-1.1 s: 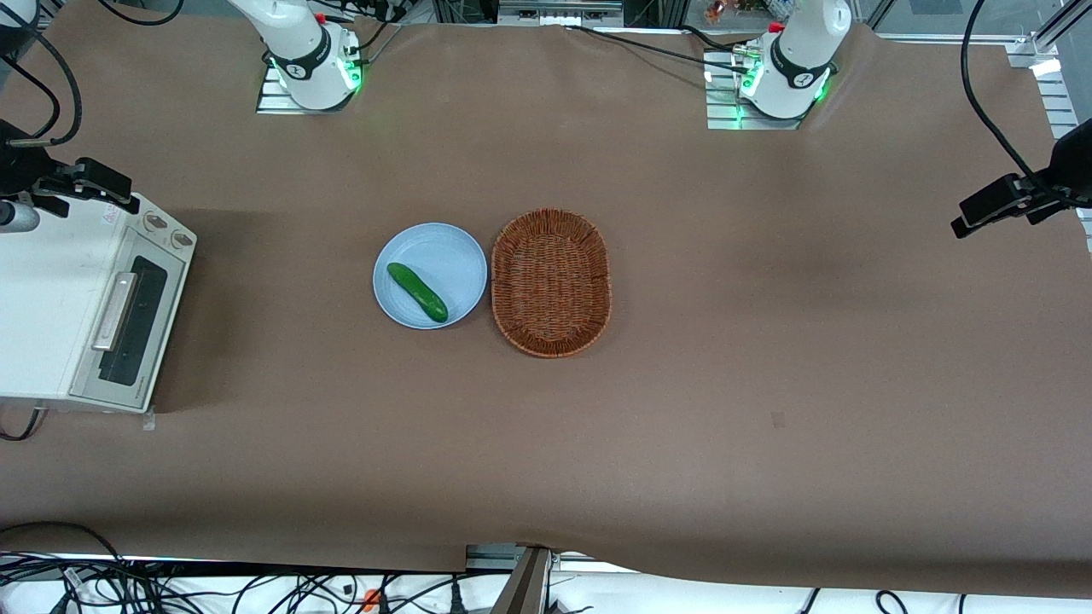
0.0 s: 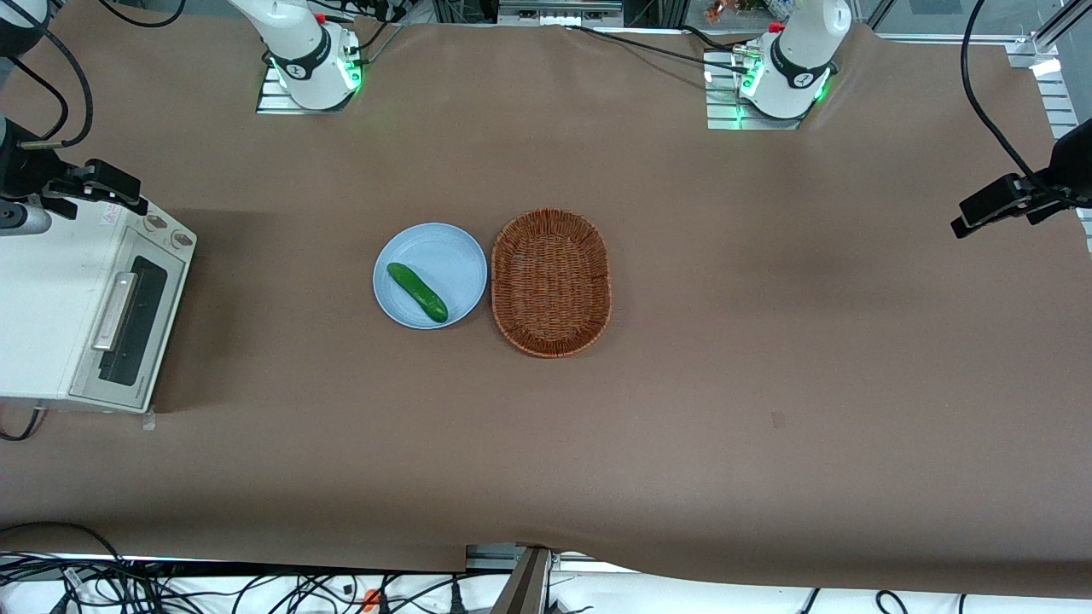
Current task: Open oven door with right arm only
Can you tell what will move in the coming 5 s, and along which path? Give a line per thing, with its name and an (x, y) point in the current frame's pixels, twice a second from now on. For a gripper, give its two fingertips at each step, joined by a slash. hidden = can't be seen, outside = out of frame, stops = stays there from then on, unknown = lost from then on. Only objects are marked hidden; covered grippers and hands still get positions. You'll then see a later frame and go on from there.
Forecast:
white toaster oven door: (133, 322) (133, 322) (133, 322) (133, 322) (133, 322) (133, 322) (133, 322) (133, 322) (133, 322) (147, 325) (179, 331)
gripper: (78, 213)/(142, 209) (81, 215)/(145, 212) (85, 218)/(148, 215) (125, 228)/(153, 226) (107, 265)/(107, 265) (102, 302)/(102, 303) (110, 302)/(111, 302) (111, 301)/(111, 301) (113, 301)/(114, 302) (144, 306)/(144, 306) (203, 319)/(204, 319)

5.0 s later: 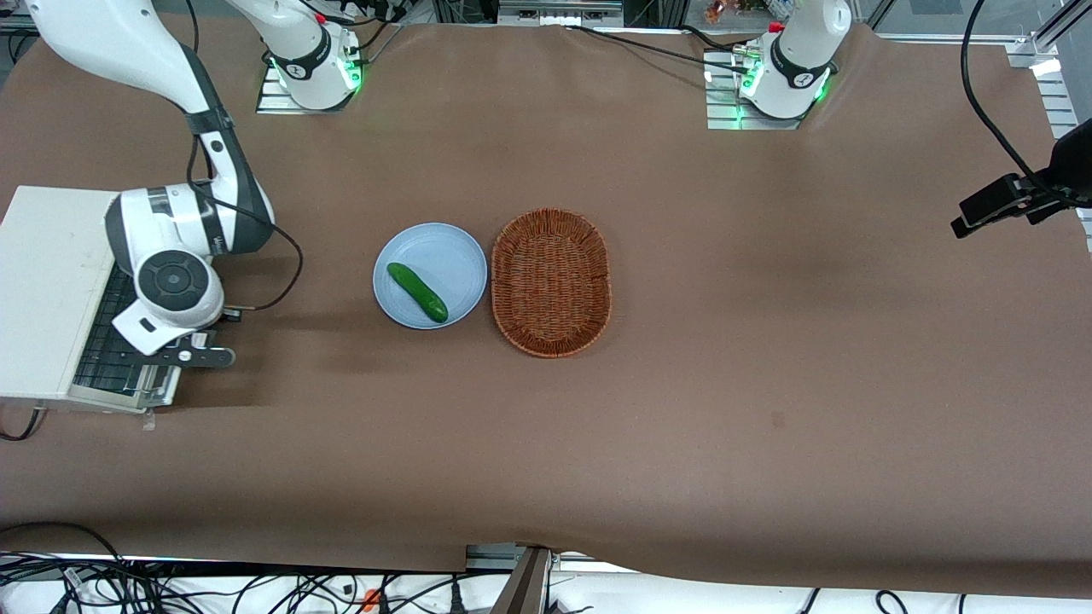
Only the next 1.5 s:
white toaster oven door: (177, 331) (200, 337) stops
gripper: (199, 318)/(199, 318) (245, 335)/(246, 335) (266, 331)/(267, 331) (245, 323)/(276, 325)

